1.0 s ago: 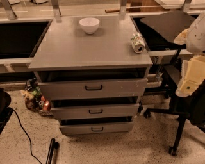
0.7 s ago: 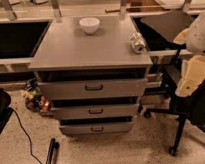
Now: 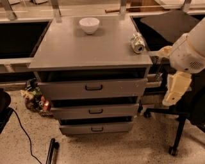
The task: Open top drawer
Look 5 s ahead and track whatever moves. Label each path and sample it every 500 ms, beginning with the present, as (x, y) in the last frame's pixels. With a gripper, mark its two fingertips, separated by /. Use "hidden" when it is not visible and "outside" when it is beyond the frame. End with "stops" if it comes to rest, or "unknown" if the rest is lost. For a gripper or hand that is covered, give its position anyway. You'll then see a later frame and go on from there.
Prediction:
gripper with yellow fingers: (157, 54)/(166, 104) (145, 64)/(154, 108) (141, 68)/(151, 108) (137, 68)/(148, 107) (131, 69)/(141, 104) (128, 70)/(138, 105) (126, 73)/(135, 106) (123, 75)/(132, 107) (119, 76)/(128, 107) (117, 76)/(127, 106) (116, 77)/(126, 107)

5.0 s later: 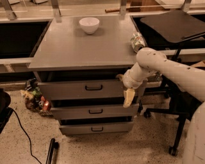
gray drawer with black handle: (93, 84) (93, 85) (93, 90) (93, 94) (93, 93) (93, 93) (93, 92) (93, 93) (93, 96) (93, 99) (93, 101)
gripper with yellow fingers: (116, 77)/(126, 107) (117, 79)/(123, 105) (119, 87)/(123, 103) (120, 94)/(123, 102) (120, 93)/(122, 100) (120, 91)/(124, 101) (118, 87)/(127, 110) (116, 89)/(129, 117) (117, 98)/(126, 119) (118, 100)/(126, 120) (119, 103)/(127, 120)

